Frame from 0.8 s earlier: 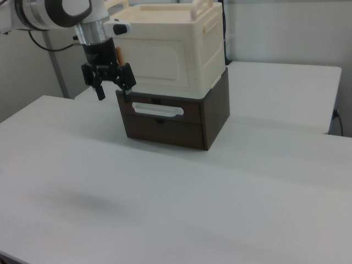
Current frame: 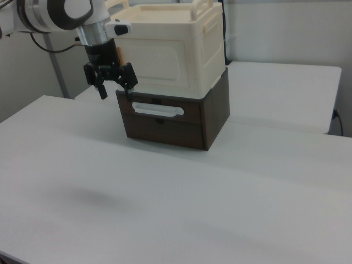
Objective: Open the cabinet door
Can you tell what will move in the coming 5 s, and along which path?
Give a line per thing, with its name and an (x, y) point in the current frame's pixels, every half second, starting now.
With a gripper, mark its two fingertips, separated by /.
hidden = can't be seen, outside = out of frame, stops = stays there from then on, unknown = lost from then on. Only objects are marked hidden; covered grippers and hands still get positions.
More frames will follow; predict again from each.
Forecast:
cream cabinet door with copper handle: (152, 64) (152, 64) (152, 64) (152, 64) (152, 64) (150, 68) (148, 72) (146, 76) (146, 76) (151, 79) (156, 82)
gripper: (130, 100)/(107, 98) (134, 81)/(111, 81) (128, 59)/(107, 60) (123, 56)/(114, 57) (120, 57)/(117, 58) (117, 66)/(113, 66) (124, 78)/(107, 79) (126, 63)/(102, 65) (113, 46)/(87, 46) (113, 63)/(88, 63) (127, 88)/(102, 86)

